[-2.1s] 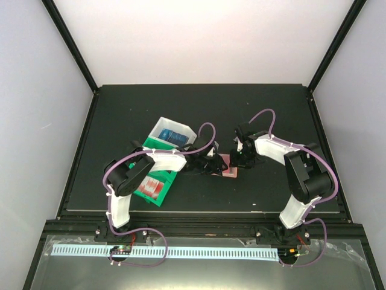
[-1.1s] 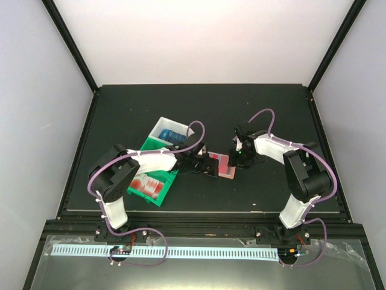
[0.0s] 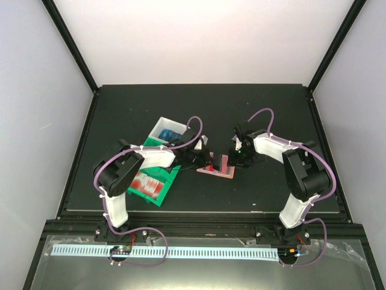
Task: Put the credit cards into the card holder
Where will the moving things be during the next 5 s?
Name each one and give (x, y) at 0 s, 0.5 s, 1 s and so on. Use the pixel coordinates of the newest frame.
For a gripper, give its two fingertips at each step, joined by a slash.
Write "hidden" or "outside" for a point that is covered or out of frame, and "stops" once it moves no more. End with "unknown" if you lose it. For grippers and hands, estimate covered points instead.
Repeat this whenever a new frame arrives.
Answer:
pink leather card holder: (217, 164) (217, 165) (216, 166) (215, 168) (214, 171) (214, 171) (214, 171) (214, 171) (213, 171) (209, 170) (206, 171)
black credit card: (216, 161) (215, 164) (220, 165) (224, 168) (223, 170) (223, 170) (223, 170) (223, 170) (222, 170) (219, 170) (214, 170)
green and white card bins: (159, 161) (159, 161) (159, 161) (159, 161) (159, 161) (159, 161) (159, 161) (157, 160) (154, 158) (152, 154) (151, 154)
robot's left gripper: (214, 163)/(214, 163) (213, 167)/(213, 167) (216, 167)/(216, 167) (220, 172)/(222, 172) (214, 172)/(221, 172) (204, 158)/(215, 159) (177, 160)/(186, 160) (173, 187)/(180, 186) (165, 178)/(173, 177) (168, 169)/(176, 168) (167, 168)/(176, 166)
robot's right gripper: (227, 165)/(235, 166) (227, 165)/(234, 166) (227, 165)/(234, 166) (226, 164)/(232, 165) (226, 164)/(234, 166) (224, 161)/(236, 162) (190, 166)/(201, 165) (190, 168)/(198, 168) (191, 167)/(193, 167) (190, 165)/(190, 165) (188, 163)/(188, 163)

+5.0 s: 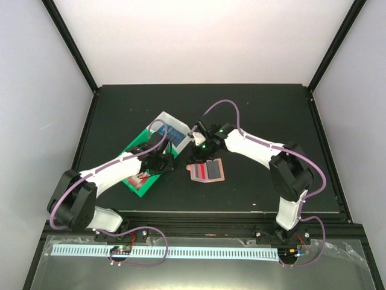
pink leather card holder: (206, 171) (191, 173) (195, 170) (197, 168) (197, 169) (197, 169) (197, 168) (197, 167) (202, 155) (206, 150) (206, 147)
robot's left gripper: (166, 167)/(176, 165) (171, 163)/(180, 161) (177, 164)/(186, 162) (186, 177)/(193, 175) (186, 176)/(193, 174) (186, 176)/(194, 173) (193, 173)/(199, 169) (198, 170)/(200, 169) (204, 158)/(205, 159) (209, 155)/(209, 156) (207, 154)/(208, 156)
robot's right gripper: (188, 163)/(188, 163) (194, 163)/(194, 163) (211, 159)/(211, 159) (211, 155)/(218, 154) (202, 157)/(207, 157) (202, 165)/(207, 164) (202, 165)/(206, 165) (203, 164)/(208, 164) (212, 138)/(225, 135) (209, 144)/(216, 133) (211, 148)/(212, 147)

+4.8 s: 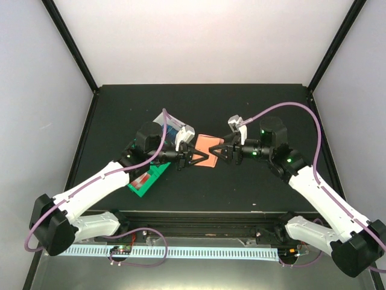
pink leather card holder: (207, 150) (204, 143) (199, 134) (184, 140) (176, 141) (176, 141) (171, 146) (167, 144) (175, 148) (204, 162) (205, 161)
robot's left gripper: (208, 155)/(208, 156) (197, 148)/(202, 155) (156, 133)/(171, 131) (172, 134)/(177, 125) (164, 140)/(171, 130) (168, 148)/(174, 139) (171, 145)/(172, 144) (161, 137)/(162, 136) (176, 147)/(177, 147) (203, 158)/(204, 158) (207, 158)/(208, 157)
robot's right gripper: (210, 149)/(215, 142) (209, 142)/(210, 141) (204, 133)/(204, 132) (185, 143)/(186, 141) (177, 147)/(178, 145) (181, 143)/(181, 141) (176, 153)/(176, 151) (178, 164)/(186, 142) (225, 143)/(241, 142) (224, 158)/(232, 161) (223, 165)/(225, 166)

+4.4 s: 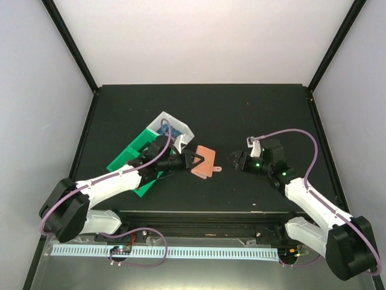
pink leather card holder: (203, 162) (205, 161) (207, 161) (208, 161) (214, 168) (220, 176) stops
robot's left gripper: (202, 159)/(203, 159) (206, 157)/(207, 157) (207, 158)/(208, 158) (207, 158)/(208, 158) (214, 172)/(216, 172) (215, 179)/(221, 178) (214, 178)/(218, 177) stops
robot's right gripper: (225, 157)/(233, 160) (223, 165)/(226, 166) (223, 164)/(225, 165) (225, 166)/(225, 166) (231, 170)/(231, 170) (232, 170)/(232, 170) (226, 172)/(226, 172) (224, 173)/(224, 173) (223, 173)/(223, 173) stops

